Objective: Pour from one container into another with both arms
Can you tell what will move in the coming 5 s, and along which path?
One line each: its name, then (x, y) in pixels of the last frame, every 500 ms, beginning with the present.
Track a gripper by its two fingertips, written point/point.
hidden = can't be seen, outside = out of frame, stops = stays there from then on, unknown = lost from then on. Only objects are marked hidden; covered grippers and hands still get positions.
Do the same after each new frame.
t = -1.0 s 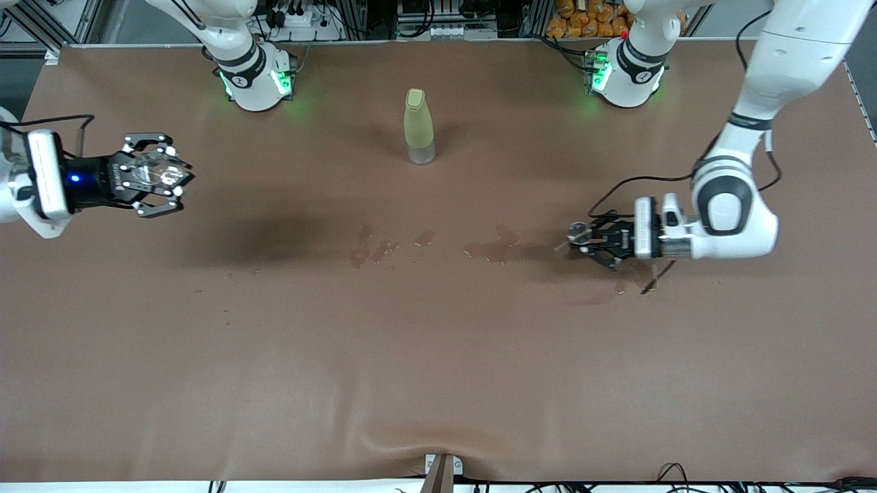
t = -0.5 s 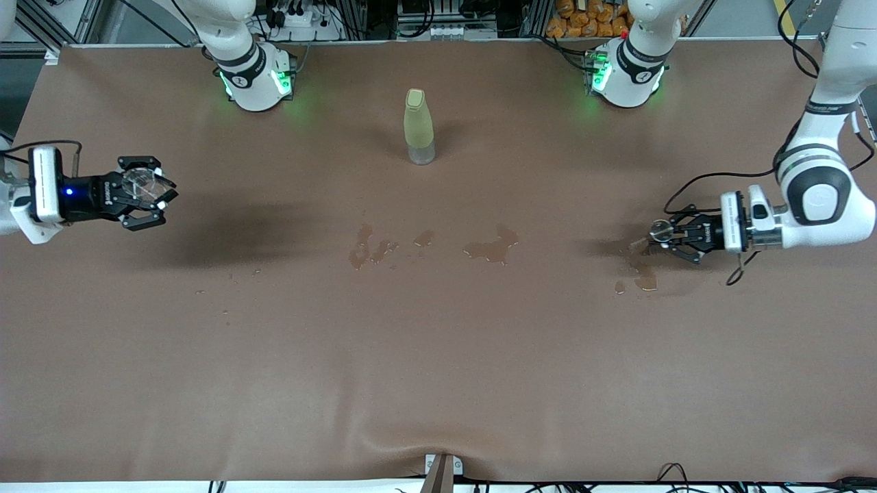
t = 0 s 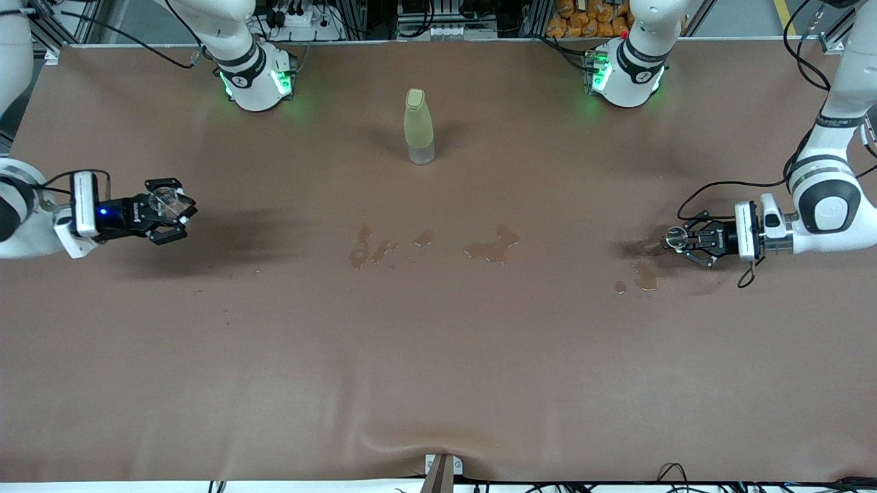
small clear glass cup: (167, 204) (189, 219) (211, 234) (221, 242) (231, 248) (232, 252) stops
robot's left gripper: (663, 240)/(663, 247) (660, 244)/(661, 250) (660, 244)/(661, 251) (660, 243)/(661, 253) (664, 235)/(665, 262) (693, 236)/(695, 271) (762, 231)/(773, 269) (803, 238)/(832, 274) (772, 271)/(825, 292) (778, 266)/(838, 278) (777, 277)/(835, 278)
robot's right gripper: (204, 207)/(203, 201) (221, 226)/(221, 220) (239, 237)/(239, 231) (246, 246)/(246, 241) (256, 252)/(256, 247) (257, 255)/(257, 250) (249, 269)/(249, 249) (214, 282)/(215, 248) (165, 280)/(169, 242) (113, 256)/(132, 222) (83, 220)/(122, 200)

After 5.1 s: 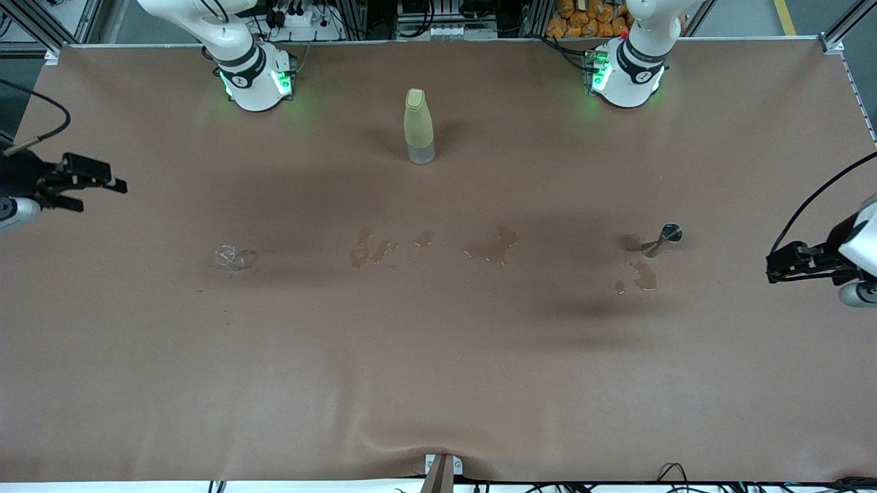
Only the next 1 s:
robot's left gripper: (773, 279)/(831, 280) (755, 275)/(813, 272) (721, 251)/(772, 246)
robot's right gripper: (85, 206)/(125, 189) (79, 184)/(127, 172) (68, 171)/(119, 161)

